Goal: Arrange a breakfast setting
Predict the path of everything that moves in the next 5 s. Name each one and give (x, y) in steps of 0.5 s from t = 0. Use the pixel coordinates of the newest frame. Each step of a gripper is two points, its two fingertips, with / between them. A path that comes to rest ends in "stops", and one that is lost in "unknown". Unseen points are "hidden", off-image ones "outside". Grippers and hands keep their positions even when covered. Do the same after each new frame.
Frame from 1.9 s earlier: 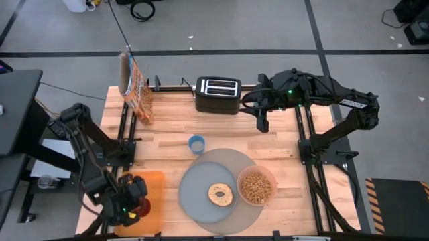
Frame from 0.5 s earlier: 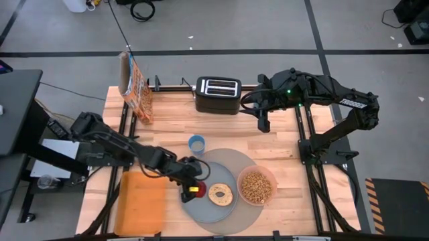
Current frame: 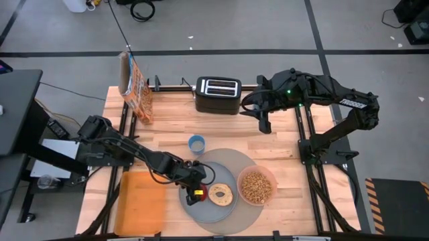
robot's left gripper: (200, 189)/(200, 190) (199, 190)/(200, 193) (197, 187)/(199, 193) (200, 167)/(202, 172) (191, 141)/(191, 147) (185, 123)/(186, 131) (182, 92)/(185, 97) (181, 90)/(183, 96) (181, 92)/(184, 98) stops
robot's right gripper: (240, 113)/(240, 106) (240, 114)/(240, 106) (240, 114)/(240, 106) (238, 112)/(238, 105) (235, 107)/(237, 102) (246, 89)/(249, 85) (257, 78)/(260, 74) (265, 79)/(268, 75) (264, 81)/(270, 75) (266, 87)/(271, 81) (266, 86)/(270, 83)

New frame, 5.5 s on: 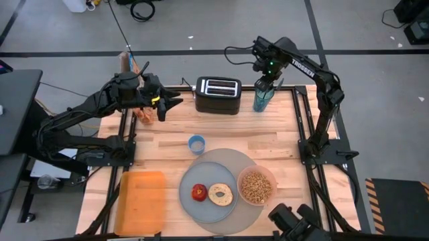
metal spoon: (265, 95) (263, 97) (260, 99) (259, 100) (259, 100) (264, 94) (268, 88) (254, 114) (240, 141) (239, 155) (237, 170)
robot's right gripper: (266, 86)/(270, 83) (266, 86)/(268, 84) (265, 87)/(266, 86) (264, 87)/(264, 87) (264, 88)/(264, 87) (270, 83)/(270, 83) (282, 75)/(283, 75) (262, 90)/(262, 90) (244, 123)/(244, 122) (232, 145)/(232, 144) (225, 158)/(225, 158)

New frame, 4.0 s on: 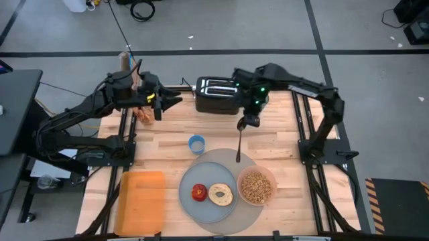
metal spoon: (240, 141) (239, 155) (237, 170) (236, 184) (236, 160) (237, 151) (238, 161) (237, 169) (237, 177) (240, 178) (241, 178)
robot's right gripper: (244, 123)/(244, 122) (232, 145)/(232, 144) (225, 158)/(225, 158) (232, 164)/(231, 164) (232, 136)/(232, 136) (235, 131)/(235, 131) (236, 146)/(236, 145) (236, 155)/(236, 155) (235, 158)/(235, 157) (241, 157)/(241, 154) (238, 156)/(238, 152)

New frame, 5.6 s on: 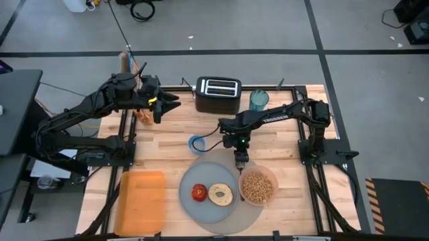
robot's left gripper: (179, 98)/(181, 103) (179, 98)/(181, 104) (179, 98)/(181, 104) (179, 98)/(181, 104) (179, 98)/(181, 104) (178, 98)/(179, 103) (168, 95)/(169, 101) (168, 96)/(168, 102) (150, 107)/(150, 111) (139, 110)/(138, 113) (140, 111)/(139, 114)
robot's right gripper: (237, 161)/(237, 158) (239, 156)/(239, 154) (239, 164)/(239, 162) (239, 154)/(240, 152) (242, 160)/(242, 158) (242, 153)/(242, 151) (237, 133)/(238, 132) (245, 100)/(246, 98) (278, 82)/(279, 81) (285, 85)/(285, 84) (299, 88)/(299, 88)

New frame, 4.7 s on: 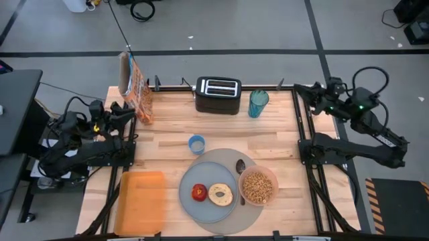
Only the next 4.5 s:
robot's left gripper: (136, 110)/(135, 113) (146, 113)/(145, 116) (159, 118)/(158, 119) (165, 121)/(164, 122) stops
robot's right gripper: (293, 85)/(293, 84) (299, 92)/(299, 92) (286, 99)/(286, 99) (276, 106)/(276, 106) (273, 111)/(273, 110) stops

